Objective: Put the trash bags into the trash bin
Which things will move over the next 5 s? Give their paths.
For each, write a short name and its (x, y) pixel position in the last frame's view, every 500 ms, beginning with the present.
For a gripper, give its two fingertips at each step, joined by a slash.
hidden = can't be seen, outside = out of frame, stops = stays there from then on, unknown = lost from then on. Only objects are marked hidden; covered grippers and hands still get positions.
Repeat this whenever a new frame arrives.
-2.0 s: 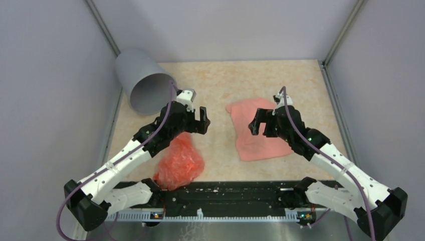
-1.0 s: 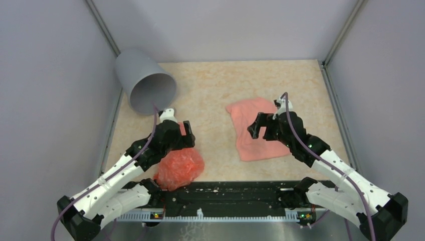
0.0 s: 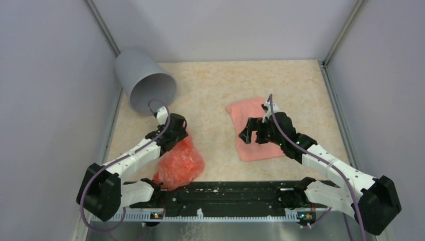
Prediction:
translucent red trash bag: (179, 163) (183, 149) (202, 130) (208, 131) (211, 132) (226, 125) (246, 119) (256, 126) (243, 133) stops
robot's left gripper: (176, 136)/(183, 131) (196, 124)/(196, 124) (218, 115)/(218, 115) (222, 120)/(222, 120) (219, 120)/(219, 120) (228, 111)/(228, 111) (225, 110)/(232, 112) (199, 117)/(208, 116) (203, 128)/(212, 126) (200, 128)/(210, 126) (202, 131)/(211, 129)
robot's right gripper: (239, 135)/(256, 133) (240, 134)/(256, 133) (239, 127)/(255, 124) (227, 121)/(239, 118) (243, 119)/(243, 119) (261, 104)/(261, 104) (263, 93)/(263, 93) (222, 123)/(222, 123) (220, 122)/(232, 118) (224, 125)/(240, 120) (225, 134)/(240, 129)

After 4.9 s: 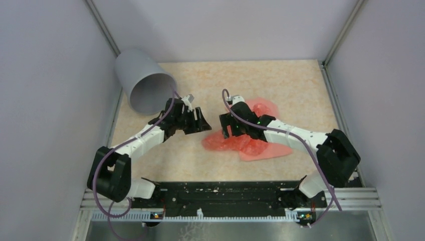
translucent red trash bag: (243, 133) (243, 135) (244, 138) (239, 141) (239, 141) (243, 140) (246, 136) (244, 133) (241, 131) stops
robot's left gripper: (201, 130)/(211, 128) (204, 131)/(213, 129) (211, 127)/(219, 127) (224, 128)/(227, 133) (232, 129)/(234, 136) (235, 130)/(237, 136) (237, 126)/(237, 126) (226, 122)/(226, 122) (222, 119)/(222, 119) stops
robot's right gripper: (224, 132)/(240, 127) (239, 136)/(239, 136) (240, 136)/(240, 136) (239, 138)/(239, 138) (240, 136)/(240, 136) (244, 129)/(244, 129) (250, 120)/(250, 120) (245, 119)/(253, 117) (230, 128)/(247, 120) (222, 130)/(226, 128) (235, 132)/(235, 132)

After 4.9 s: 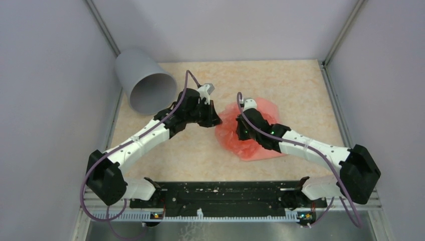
translucent red trash bag: (241, 130) (240, 130) (237, 130) (236, 128) (236, 127) (236, 127) (236, 127) (236, 129) (232, 131) (229, 131) (228, 133)
robot's left gripper: (222, 122)/(222, 122) (218, 121)/(223, 122) (206, 116)/(219, 118) (197, 125)/(210, 125) (197, 131)/(206, 129) (207, 132)/(213, 130) (213, 131)/(217, 130) (214, 125)/(214, 125) (212, 129)/(212, 129) (203, 133)/(203, 133) (207, 120)/(207, 120)
robot's right gripper: (237, 131)/(237, 131) (234, 133)/(234, 133) (233, 131)/(233, 131) (234, 129)/(234, 129) (234, 128)/(234, 128) (236, 128)/(236, 128) (236, 128)/(236, 128) (234, 132)/(234, 132) (232, 136)/(232, 136) (219, 127)/(227, 125) (216, 133)/(220, 132)

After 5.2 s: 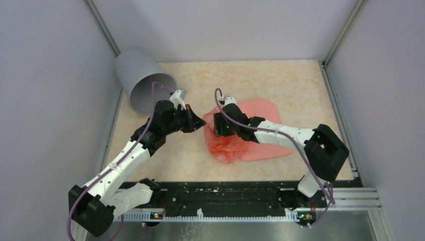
translucent red trash bag: (228, 134) (228, 133) (228, 115) (228, 98) (229, 81) (232, 75) (236, 93) (236, 96) (253, 47) (256, 64) (234, 93)
robot's left gripper: (205, 122)/(205, 122) (202, 126)/(202, 126) (202, 126)/(202, 126) (202, 125)/(202, 125) (209, 39)/(209, 39) (211, 122)/(211, 122) (205, 99)/(205, 99) (204, 94)/(204, 94) (212, 36)/(212, 36) (214, 115)/(214, 115) (209, 94)/(209, 94)
robot's right gripper: (214, 131)/(224, 129) (228, 120)/(240, 117) (246, 130)/(253, 129) (244, 129)/(245, 129) (284, 25)/(285, 25) (250, 128)/(250, 128) (263, 86)/(263, 86) (269, 83)/(270, 83) (301, 25)/(301, 25) (251, 124)/(252, 124) (272, 80)/(272, 80)

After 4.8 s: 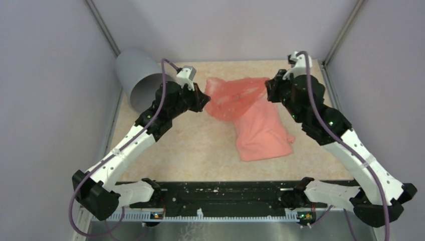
translucent red trash bag: (234, 97) (234, 85) (236, 92) (235, 98) (235, 101) (237, 104) (239, 107) (244, 110) (255, 113) (274, 117) (296, 120)
grey trash bin: (145, 81) (145, 81) (145, 81) (145, 81) (145, 81) (145, 81) (153, 79) (171, 79) (187, 83) (194, 87) (199, 90)
robot's left gripper: (210, 97)/(210, 97) (205, 93)/(210, 94) (185, 89)/(204, 91) (145, 89)/(166, 85) (127, 89)/(145, 86) (122, 92)/(138, 89) (132, 90)/(132, 90) (147, 86)/(148, 86) (164, 98)/(164, 98) (169, 104)/(170, 103) (173, 98)/(177, 97)
robot's right gripper: (266, 82)/(266, 82) (273, 80)/(273, 80) (276, 75)/(276, 75) (275, 79)/(275, 79) (273, 83)/(273, 83) (272, 84)/(272, 84) (271, 83)/(271, 83) (276, 82)/(276, 82) (296, 80)/(296, 80) (312, 72)/(312, 72) (330, 56)/(330, 56)

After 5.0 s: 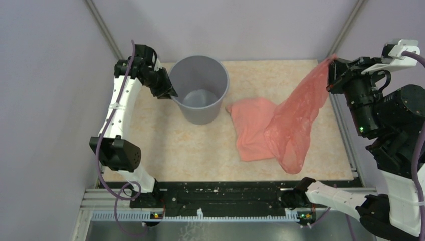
translucent red trash bag: (297, 120) (302, 119) (288, 103) (260, 82) (231, 76) (217, 75) (218, 71) (219, 69) (212, 63) (199, 58) (202, 67)
robot's left gripper: (173, 98)/(177, 96) (170, 95)/(182, 88) (165, 85)/(179, 82) (204, 97)/(213, 100) (197, 92)/(207, 95) (184, 94)/(195, 99) (183, 89)/(194, 92) (188, 85)/(198, 87) (176, 49)/(176, 49) (165, 26)/(165, 26) (179, 35)/(179, 35)
robot's right gripper: (329, 56)/(330, 56) (321, 47)/(321, 47) (307, 24)/(307, 24) outside outside outside outside outside outside (227, 12)/(227, 12) (243, 37)/(243, 37)

